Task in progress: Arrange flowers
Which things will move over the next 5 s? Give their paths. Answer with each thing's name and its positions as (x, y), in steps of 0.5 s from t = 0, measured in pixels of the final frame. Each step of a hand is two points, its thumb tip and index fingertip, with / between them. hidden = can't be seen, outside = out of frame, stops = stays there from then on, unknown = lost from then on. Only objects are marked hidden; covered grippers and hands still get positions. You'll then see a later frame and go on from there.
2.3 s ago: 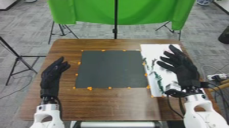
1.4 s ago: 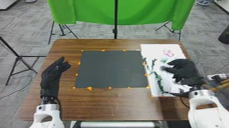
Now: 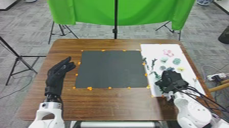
green leafy sprig: (159, 82) (158, 77) (147, 75) (122, 76) (97, 77) (90, 82) (89, 83) (89, 83) (89, 81) (89, 78) (89, 77)
left black-gloved robot hand: (75, 66)/(70, 57) (74, 66)/(69, 57) (73, 67)/(68, 59) (72, 69)/(69, 61) (72, 71)/(69, 64) (72, 72)/(69, 64) (68, 72)/(65, 65) stops
right black-gloved robot hand: (156, 84)/(159, 80) (155, 78)/(159, 74) (145, 75)/(149, 71) (121, 75)/(123, 72) (96, 76)/(98, 73) (92, 78)/(90, 73) (93, 84)/(94, 79) (92, 90)/(94, 86) (88, 91)/(91, 88) (89, 87)/(92, 85) (91, 84)/(93, 80)

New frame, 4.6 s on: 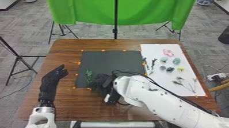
thin branching stem with olive buds: (186, 84) (186, 84) (186, 84) (186, 84) (186, 84) (180, 75) (147, 73) (108, 73) (106, 72) (102, 75) (102, 77)
left black-gloved robot hand: (68, 73)/(64, 65) (68, 73)/(64, 65) (64, 72)/(61, 64) (60, 70)/(58, 63) (58, 69)/(55, 62) (58, 70)/(55, 63) (60, 71)/(56, 64) (62, 72)/(58, 64) (64, 73)/(60, 65) stops
right black-gloved robot hand: (89, 86)/(92, 84) (92, 83)/(93, 79) (134, 82)/(140, 78) (177, 80)/(186, 76) (189, 84)/(194, 81) (183, 78)/(187, 74) (151, 75)/(154, 72) (113, 75)/(116, 71) (105, 75)/(108, 70) (103, 77)/(108, 72) (104, 75)/(109, 73)

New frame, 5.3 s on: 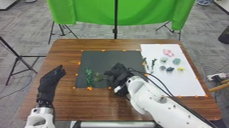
right black-gloved robot hand: (104, 73)/(110, 74) (107, 78)/(110, 75) (106, 77)/(110, 75) (105, 77)/(110, 75) (106, 80)/(112, 78) (107, 82)/(113, 81) (116, 79)/(123, 77) (130, 72)/(139, 69) (145, 64)/(155, 60) (145, 68)/(149, 64) (148, 65)/(150, 62)

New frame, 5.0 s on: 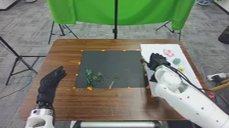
dark green forked sprig: (148, 64) (139, 66) (132, 73) (130, 76) (127, 77) (126, 77) stops
left black-gloved robot hand: (66, 74)/(63, 66) (67, 74)/(63, 66) (67, 74)/(64, 66) (68, 74)/(64, 66) (68, 75)/(65, 66) (68, 75)/(65, 67) (69, 75)/(65, 67) (69, 75)/(65, 67) (69, 75)/(65, 67) (67, 74)/(63, 66) (57, 72)/(52, 65)
right black-gloved robot hand: (148, 65)/(150, 62) (140, 67)/(142, 64) (131, 75)/(135, 72) (130, 75)/(136, 74) (131, 72)/(139, 74) (126, 76)/(135, 77) (130, 73)/(139, 72) (150, 66)/(156, 63) (158, 69)/(162, 65) (159, 71)/(162, 67) (127, 64)/(128, 60)

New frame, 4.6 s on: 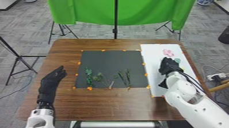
left black-gloved robot hand: (66, 74)/(63, 66) (54, 72)/(49, 65) (53, 70)/(46, 64) (56, 69)/(49, 63) (57, 69)/(51, 62) (57, 70)/(51, 64) (55, 71)/(49, 64) (57, 71)/(51, 65) (58, 71)/(52, 65) (57, 73)/(50, 65) (57, 74)/(50, 66)
right black-gloved robot hand: (159, 71)/(162, 67) (119, 62)/(120, 58) (78, 63)/(77, 59) (79, 71)/(78, 67) (81, 76)/(80, 71) (84, 64)/(83, 58) (128, 40)/(130, 28) (167, 67)/(172, 63) (168, 75)/(170, 70) (162, 67)/(164, 63) (116, 52)/(116, 48)

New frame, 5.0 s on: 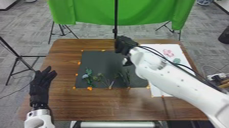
small yellow flower: hidden hidden (181, 69) (181, 69) (181, 69) hidden hidden (180, 69) (178, 69) (171, 66) (142, 62)
left black-gloved robot hand: (57, 74)/(50, 66) (58, 73)/(52, 65) (59, 71)/(53, 64) (60, 71)/(54, 64) (60, 72)/(54, 65) (60, 74)/(54, 66) (61, 73)/(56, 66) (62, 74)/(57, 66) stops
right black-gloved robot hand: (116, 52)/(116, 48) (102, 57)/(101, 53) (89, 62)/(87, 58) (86, 63)/(84, 57) (110, 55)/(111, 46) (154, 54)/(157, 43) (170, 67)/(174, 59) (179, 74)/(184, 69) (176, 72)/(181, 67) (170, 68)/(173, 64) (143, 64)/(144, 60)

